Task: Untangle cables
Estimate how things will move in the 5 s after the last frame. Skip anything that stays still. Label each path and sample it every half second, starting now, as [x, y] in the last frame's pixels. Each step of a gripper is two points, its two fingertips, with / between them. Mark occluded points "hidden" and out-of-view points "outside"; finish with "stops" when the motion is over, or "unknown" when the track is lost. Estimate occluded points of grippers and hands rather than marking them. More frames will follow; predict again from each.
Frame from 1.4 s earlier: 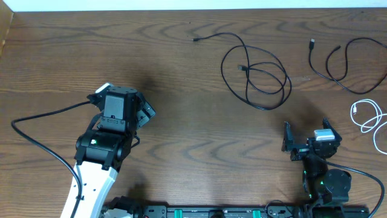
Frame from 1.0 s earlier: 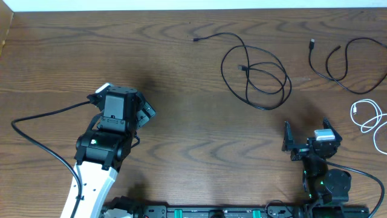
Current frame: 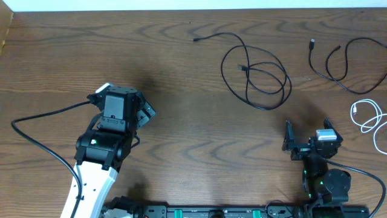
robot's left gripper: [119, 119]/[144, 101] [119, 119]/[144, 101] [119, 119]/[144, 101] [119, 119]/[144, 101] [115, 122]/[140, 104] [107, 142]/[129, 125] [115, 140]/[134, 127] [117, 126]/[139, 120] [122, 122]/[147, 120] [122, 122]/[151, 124] [120, 122]/[150, 123]

